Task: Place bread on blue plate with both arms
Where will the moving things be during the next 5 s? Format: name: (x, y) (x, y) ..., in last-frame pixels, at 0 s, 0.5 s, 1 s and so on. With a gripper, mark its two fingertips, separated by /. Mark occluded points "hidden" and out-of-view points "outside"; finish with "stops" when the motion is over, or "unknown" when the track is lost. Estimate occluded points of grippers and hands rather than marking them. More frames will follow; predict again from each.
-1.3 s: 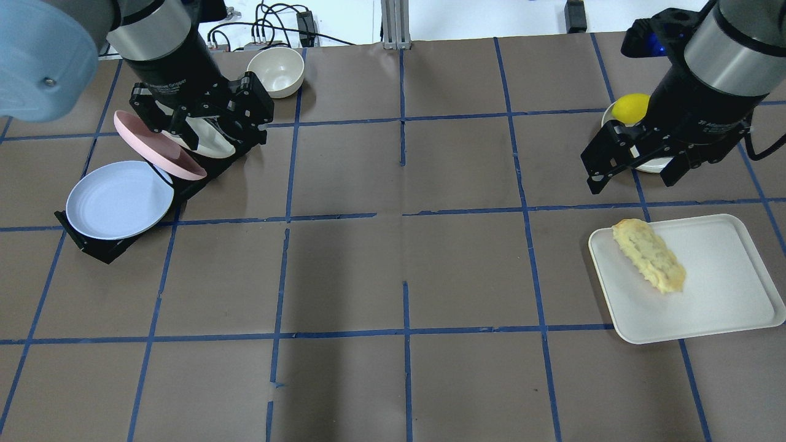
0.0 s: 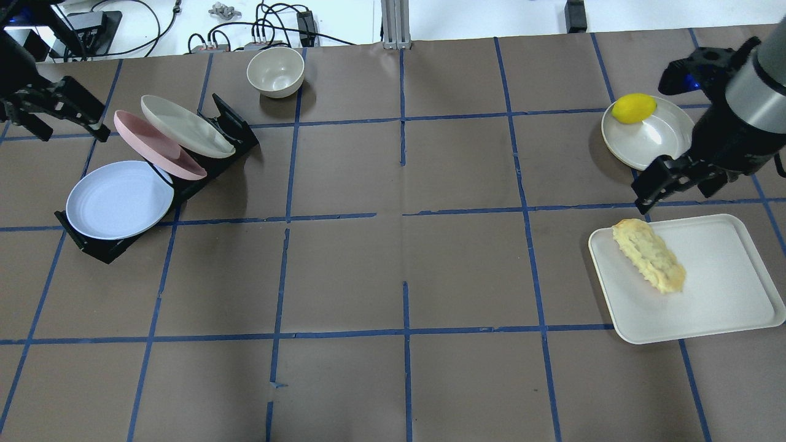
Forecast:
blue plate: (119, 200) (119, 200) (119, 200) (119, 200) (119, 200) (113, 198) (97, 199) (83, 207) (207, 207) (299, 208) (348, 211)
yellow bread slice: (650, 255) (650, 255) (650, 255) (649, 256) (643, 259) (653, 246) (656, 232) (646, 219) stops
robot's left gripper: (48, 136)/(102, 137) (17, 156)/(59, 158) (47, 168)/(80, 170) (67, 187)/(96, 188) (77, 191)/(94, 192) (81, 189)/(83, 189) (55, 182)/(58, 182) (21, 192)/(23, 192) (145, 197)/(149, 197) (275, 189)/(278, 189) (354, 186)/(357, 185)
robot's right gripper: (639, 208)/(698, 194) (665, 238)/(712, 223) (638, 245)/(674, 229) (627, 254)/(663, 239) (622, 262)/(651, 250) (635, 254)/(643, 251) (646, 225)/(651, 224) (632, 214)/(639, 213) stops

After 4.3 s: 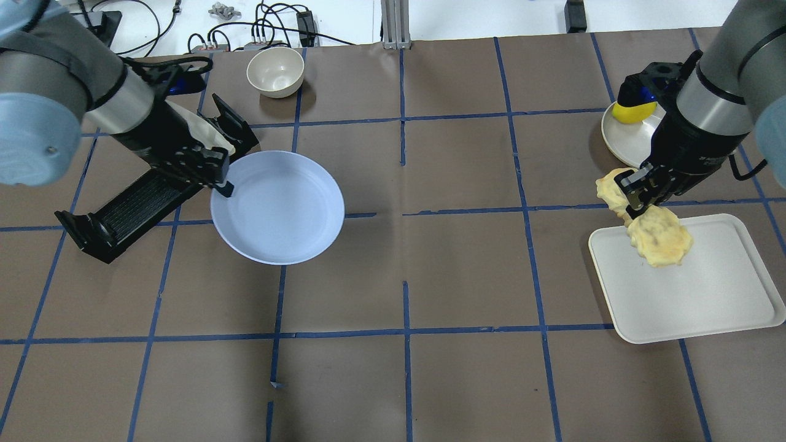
blue plate: (278, 207) (327, 210) (375, 212) (417, 214) stops
yellow bread slice: (646, 219) (643, 217) (641, 215) (629, 214) (559, 214) (494, 208) (460, 206) (450, 207) (440, 209) (436, 205) (437, 201)
robot's left gripper: (226, 193)/(229, 193) (328, 184)/(331, 184) (367, 193)/(370, 193) (366, 204)/(373, 203) (322, 183)/(356, 177) (227, 189)/(274, 183) (169, 191)/(226, 188) (163, 197)/(222, 194) stops
robot's right gripper: (631, 215)/(638, 214) (631, 216)/(637, 214) (628, 216)/(635, 214) (620, 209)/(627, 207) (548, 203)/(554, 201) (471, 197)/(477, 195) (448, 195)/(453, 193) (435, 201)/(440, 200) (429, 203)/(441, 198) (409, 191)/(448, 177) (435, 173)/(479, 159)

